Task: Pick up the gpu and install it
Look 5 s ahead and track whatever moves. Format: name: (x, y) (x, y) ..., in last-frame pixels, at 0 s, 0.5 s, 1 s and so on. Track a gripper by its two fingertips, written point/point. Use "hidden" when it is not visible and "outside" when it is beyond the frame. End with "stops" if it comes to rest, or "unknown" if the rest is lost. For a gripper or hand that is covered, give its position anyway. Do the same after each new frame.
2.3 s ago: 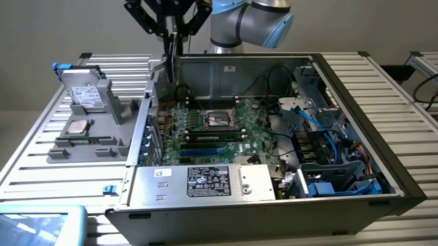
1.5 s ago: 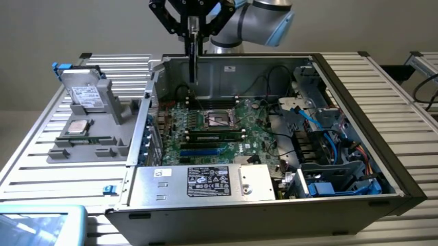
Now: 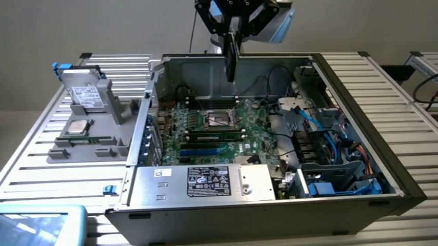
graphics card with black cooler: (231, 56) (241, 56) (250, 56) stops
gripper: (234, 51)/(225, 51) (246, 51)/(237, 50) (254, 51)/(245, 50) (254, 51)/(245, 50) (254, 51)/(245, 50) (257, 51)/(248, 50) (258, 51)/(249, 51) (257, 51)/(248, 51) (255, 51)/(246, 52) stops

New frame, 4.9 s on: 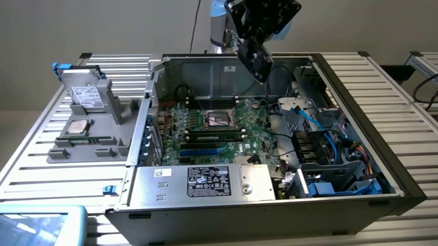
graphics card with black cooler: (252, 55) (251, 55) (250, 54) (249, 54) (248, 54) (247, 54) (246, 55) (246, 56) (245, 57) stops
gripper: (253, 51)/(245, 53) (254, 52)/(246, 54) (254, 52)/(247, 55) (255, 52)/(248, 55) (254, 53)/(248, 56) (254, 54)/(248, 57) (253, 54)/(248, 58) (252, 55)/(248, 60) (251, 56)/(248, 61) stops

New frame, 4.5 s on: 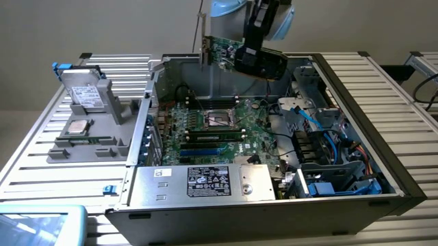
graphics card with black cooler: (244, 58) (243, 59) (243, 61) (244, 62) (245, 64) (246, 65) (246, 67) (242, 69) (237, 71) (231, 74) (228, 78)
gripper: (251, 57)/(248, 62) (250, 58)/(249, 63) (250, 59)/(250, 64) (251, 60)/(251, 65) (252, 61)/(253, 67) (253, 63)/(255, 69) (254, 64)/(255, 69) (251, 66)/(252, 71) (243, 69)/(245, 74) (238, 72)/(239, 77) (234, 75)/(235, 80)

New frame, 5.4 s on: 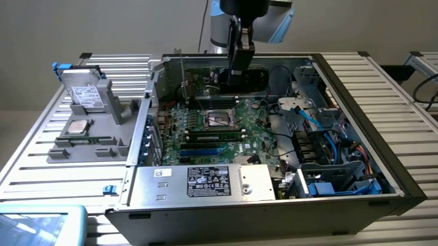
graphics card with black cooler: (226, 80) (223, 84) (221, 88) (218, 92) (215, 96) (213, 99) (210, 103) (209, 107) (208, 111) (208, 114) (208, 117)
gripper: (233, 78)/(233, 83) (228, 82)/(229, 87) (225, 86)/(226, 91) (223, 90)/(223, 95) (222, 94)/(223, 99) (221, 98)/(221, 103) (217, 101)/(217, 106) (215, 104)/(216, 110) (215, 107)/(215, 112) (215, 110)/(215, 116) (215, 114)/(215, 119)

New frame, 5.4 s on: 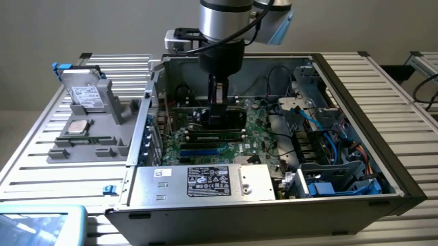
graphics card with black cooler: (207, 120) (207, 122) (207, 124) (207, 125) (205, 127) (204, 129) (203, 132) (202, 135) (201, 136) (200, 138) (198, 139)
gripper: (215, 116)/(215, 122) (214, 119)/(214, 125) (214, 122)/(214, 128) (214, 122)/(214, 128) (212, 123)/(212, 129) (211, 127)/(211, 133) (211, 130)/(211, 136) (209, 131)/(208, 137) (208, 132)/(208, 139) stops

